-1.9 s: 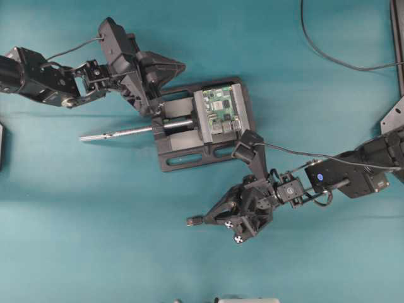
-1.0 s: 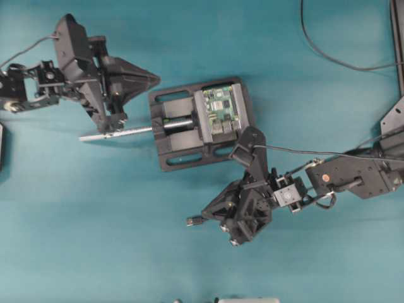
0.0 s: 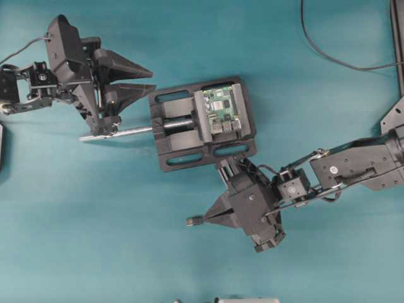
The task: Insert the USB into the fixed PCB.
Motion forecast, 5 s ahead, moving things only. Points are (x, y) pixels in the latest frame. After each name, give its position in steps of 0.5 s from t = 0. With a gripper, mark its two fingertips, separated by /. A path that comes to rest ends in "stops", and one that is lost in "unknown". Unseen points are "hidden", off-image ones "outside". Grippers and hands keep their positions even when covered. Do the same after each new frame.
black USB cable plug: (195, 221) (195, 221) (195, 221) (195, 220) (195, 218) (195, 216) (198, 208) (204, 211) (210, 218) (205, 188) (208, 177)
left gripper: (153, 74)/(156, 86) (153, 78)/(155, 91) (152, 83)/(155, 96) (152, 87)/(154, 101) (151, 91)/(153, 105) (149, 96)/(151, 109) (116, 101)/(117, 115) (73, 107)/(73, 123) (53, 114)/(53, 130) (53, 118)/(53, 133) (52, 120)/(52, 135)
right gripper: (203, 218)/(203, 220) (200, 215)/(202, 223) (197, 212)/(201, 226) (195, 210)/(200, 228) (195, 210)/(199, 224) (195, 211)/(197, 219) (199, 205)/(200, 212) (206, 207)/(208, 214) (212, 215)/(213, 221) (208, 187)/(207, 192) (212, 177)/(209, 181)

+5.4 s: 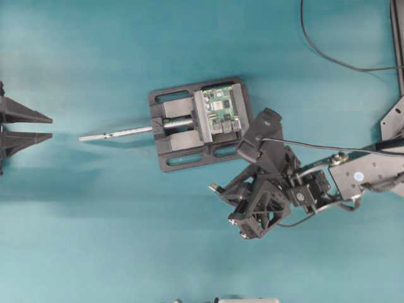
black USB cable plug: (217, 189) (263, 174) (244, 173) (235, 172) (233, 168) (232, 162) (234, 155) (237, 147) (239, 139) (239, 136) (239, 134)
right gripper: (221, 189)/(218, 193) (266, 176)/(262, 178) (246, 177)/(242, 178) (238, 177)/(233, 177) (236, 172)/(230, 172) (235, 165)/(230, 166) (238, 158)/(232, 159) (240, 151)/(234, 152) (242, 144)/(236, 145) (242, 141)/(236, 142) (242, 138)/(236, 139)

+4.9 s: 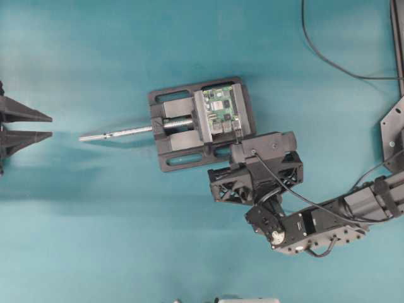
black USB cable plug: (239, 134) (238, 134) (238, 133) (238, 133) (238, 133) (232, 141) (240, 147) (261, 150) (262, 132) (261, 108) (260, 95)
right gripper: (242, 138)/(236, 140) (242, 138)/(236, 139) (241, 137)/(236, 139) (241, 137)/(235, 138) (241, 137)/(235, 138) (236, 144)/(230, 146) (242, 149)/(238, 151) (261, 149)/(260, 153) (282, 132)/(282, 142) (306, 112)/(308, 128) (323, 99)/(325, 119)

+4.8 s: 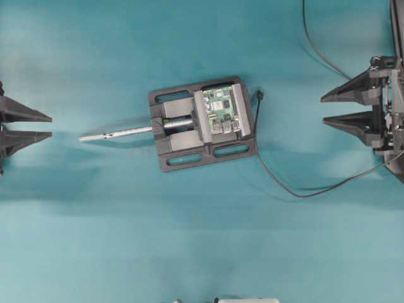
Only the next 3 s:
right gripper: (321, 100)/(323, 121) (327, 97)/(328, 118) (334, 94)/(334, 115) (336, 96)/(336, 116) (336, 103)/(337, 121) (337, 100)/(339, 119) (339, 89)/(340, 106)

